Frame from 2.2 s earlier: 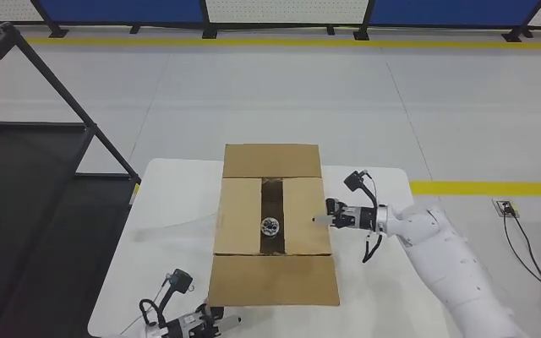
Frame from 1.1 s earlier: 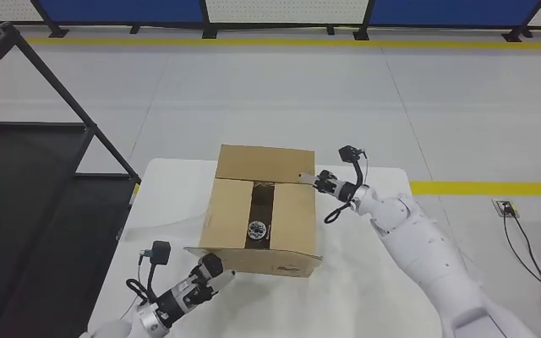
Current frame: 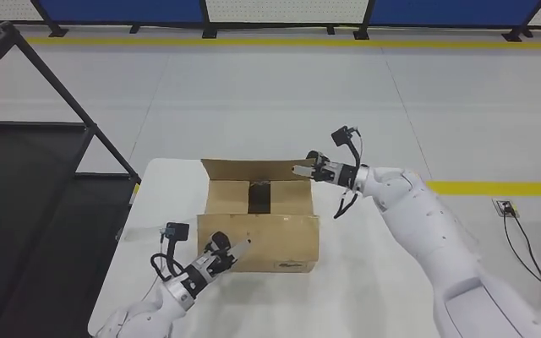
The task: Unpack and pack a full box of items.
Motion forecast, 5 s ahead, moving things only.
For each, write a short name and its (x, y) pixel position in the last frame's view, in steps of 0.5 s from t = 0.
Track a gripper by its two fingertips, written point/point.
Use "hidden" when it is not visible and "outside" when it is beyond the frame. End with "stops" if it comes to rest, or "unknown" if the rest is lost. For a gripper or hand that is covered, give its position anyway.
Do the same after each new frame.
clear packing tape strip: (163, 230) (163, 230) (163, 230) (163, 230) (163, 230) (163, 230) (163, 230) (163, 230) (157, 223) (148, 204) (144, 173)
robot's left gripper: (223, 238)/(249, 242) (231, 233)/(261, 238) (232, 232)/(263, 238) (232, 231)/(263, 237) (227, 224)/(254, 226) (180, 235)/(200, 226) (168, 243)/(170, 221) (174, 242)/(166, 215) (160, 222)/(141, 199) (148, 202)/(137, 184) (169, 185)/(169, 171)
robot's right gripper: (293, 171)/(308, 159) (286, 188)/(300, 172) (285, 196)/(299, 196) (282, 192)/(295, 203) (285, 196)/(298, 217) stops

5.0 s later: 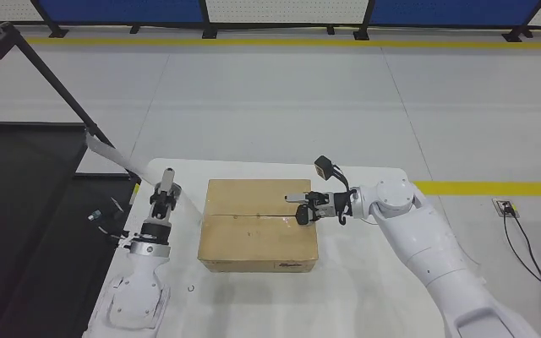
clear packing tape strip: (144, 173) (189, 186) (212, 193) (227, 198) (236, 199) (234, 199) (243, 196) (251, 201) (253, 204) (253, 206) (255, 209)
robot's left gripper: (169, 185)/(169, 171) (196, 184)/(209, 175) (215, 185)/(239, 179) (236, 190)/(270, 190) (252, 202)/(294, 213) (251, 203)/(295, 213) (254, 189)/(297, 194) (255, 195)/(298, 203) (255, 197)/(300, 210) (187, 198)/(201, 183) (187, 202)/(199, 187)
robot's right gripper: (286, 197)/(299, 217) (286, 197)/(299, 217) (291, 198)/(302, 217) (298, 201)/(307, 221) (302, 202)/(310, 222) (305, 201)/(312, 221) (306, 209)/(313, 227) (315, 199)/(316, 216) (307, 194)/(309, 212) (282, 172)/(293, 187) (240, 180)/(272, 185)

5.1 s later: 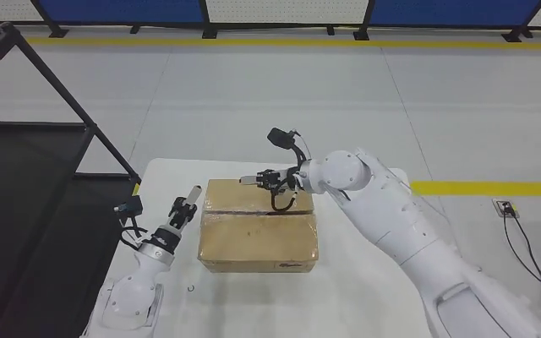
robot's left gripper: (187, 202)/(198, 187) (191, 199)/(202, 185) (198, 199)/(211, 185) (210, 206)/(230, 194) (209, 206)/(226, 196) (203, 205)/(220, 194) (179, 205)/(190, 192) (156, 214)/(162, 200) (150, 223)/(153, 210) (148, 227)/(150, 214) (155, 224)/(160, 213)
robot's right gripper: (240, 181)/(274, 185) (253, 177)/(286, 185) (269, 185)/(303, 195) (282, 182)/(306, 202) (298, 180)/(314, 204) (285, 186)/(301, 209) (260, 192)/(279, 210) (236, 198)/(258, 213) (216, 197)/(242, 213) (198, 203)/(226, 217) (208, 201)/(235, 214)

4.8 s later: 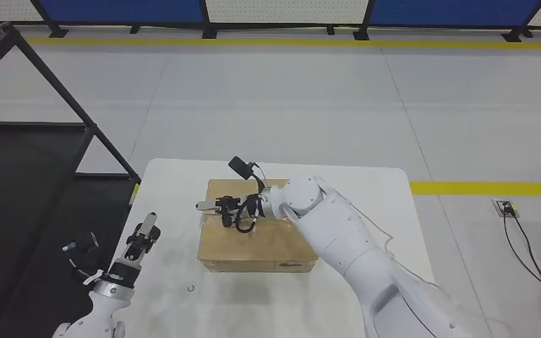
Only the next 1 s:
robot's left gripper: (149, 227)/(152, 215) (163, 219)/(169, 208) (172, 215)/(181, 204)
robot's right gripper: (197, 206)/(226, 218) (230, 197)/(253, 212) (258, 191)/(274, 208)

